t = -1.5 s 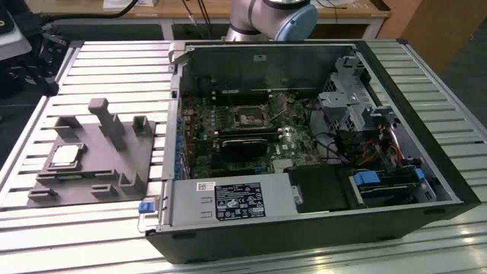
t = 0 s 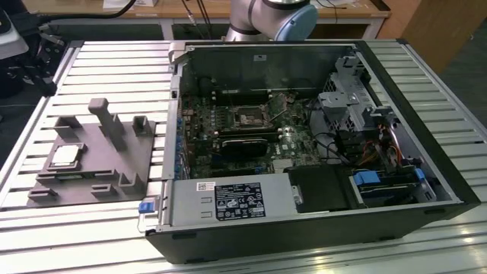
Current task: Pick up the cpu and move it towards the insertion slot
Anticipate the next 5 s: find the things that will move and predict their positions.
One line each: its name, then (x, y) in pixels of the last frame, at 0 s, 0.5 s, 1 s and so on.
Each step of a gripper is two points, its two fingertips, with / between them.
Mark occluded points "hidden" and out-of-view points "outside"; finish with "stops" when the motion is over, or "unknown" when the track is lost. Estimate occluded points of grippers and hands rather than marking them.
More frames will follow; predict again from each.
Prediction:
gripper: (52, 94)/(51, 94) (50, 94)/(49, 94) (47, 94)/(47, 94) (44, 94)/(44, 94) (42, 95)/(41, 95) (39, 95)/(39, 95) (37, 95)/(36, 95) (34, 95)/(33, 95) (31, 95)/(31, 95) (27, 95)/(27, 95) (23, 96)/(22, 96)

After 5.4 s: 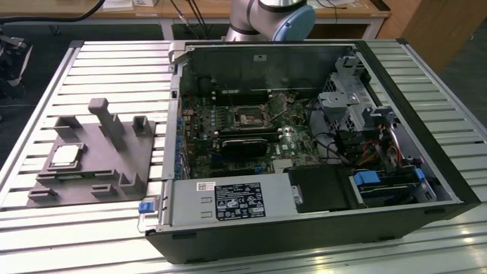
gripper: (20, 97)/(20, 97) (20, 97)/(20, 97) (21, 98)/(20, 98) (22, 100)/(21, 100) (30, 101)/(17, 102) (38, 103)/(12, 104) (42, 105)/(10, 106) (43, 107)/(11, 108) (44, 110)/(13, 111) (46, 113)/(15, 115) (50, 115)/(13, 117)

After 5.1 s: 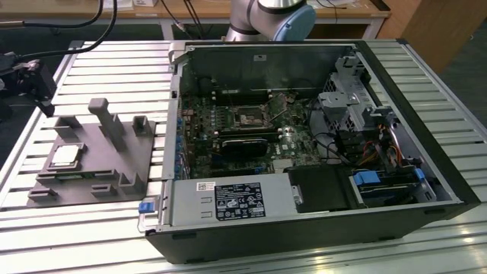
gripper: (50, 115)/(12, 117) (52, 117)/(13, 119) (55, 119)/(13, 121) (57, 121)/(15, 124) (58, 123)/(17, 125) (59, 124)/(18, 126) (60, 125)/(19, 128) (61, 126)/(20, 129) (62, 127)/(21, 130) stops

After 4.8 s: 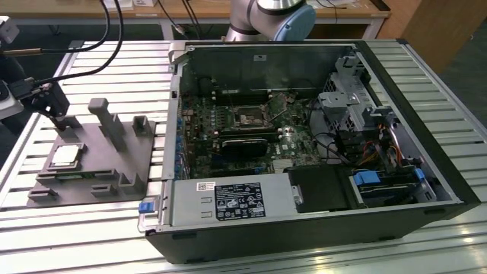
gripper: (63, 129)/(23, 132) (64, 130)/(24, 133) (64, 131)/(25, 134) (65, 133)/(26, 135) (66, 134)/(26, 136) (66, 135)/(27, 137) (67, 136)/(28, 138) (67, 137)/(28, 140) (68, 139)/(30, 142) (70, 141)/(32, 144) (71, 142)/(33, 145)

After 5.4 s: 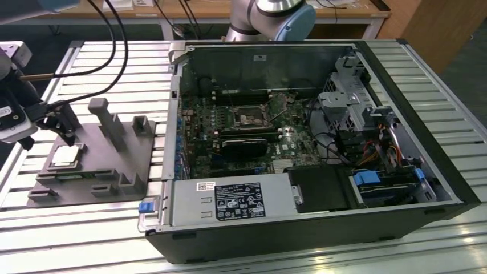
gripper: (72, 144)/(34, 146) (73, 145)/(35, 148) (73, 146)/(36, 149) (74, 148)/(37, 151) (75, 149)/(38, 152) (76, 150)/(39, 153) (77, 152)/(41, 155) (79, 153)/(43, 156) stops

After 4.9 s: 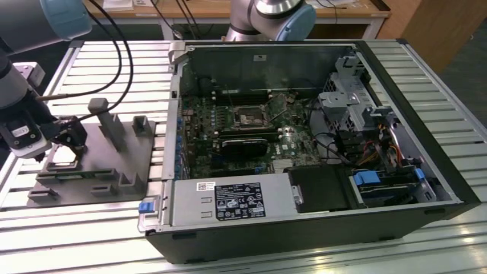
gripper: (80, 155)/(45, 158) (81, 156)/(46, 159) (82, 156)/(47, 159) (83, 155)/(48, 157) (83, 155)/(50, 157) (82, 155)/(52, 158) (82, 156)/(52, 158) (81, 156)/(54, 158) stops

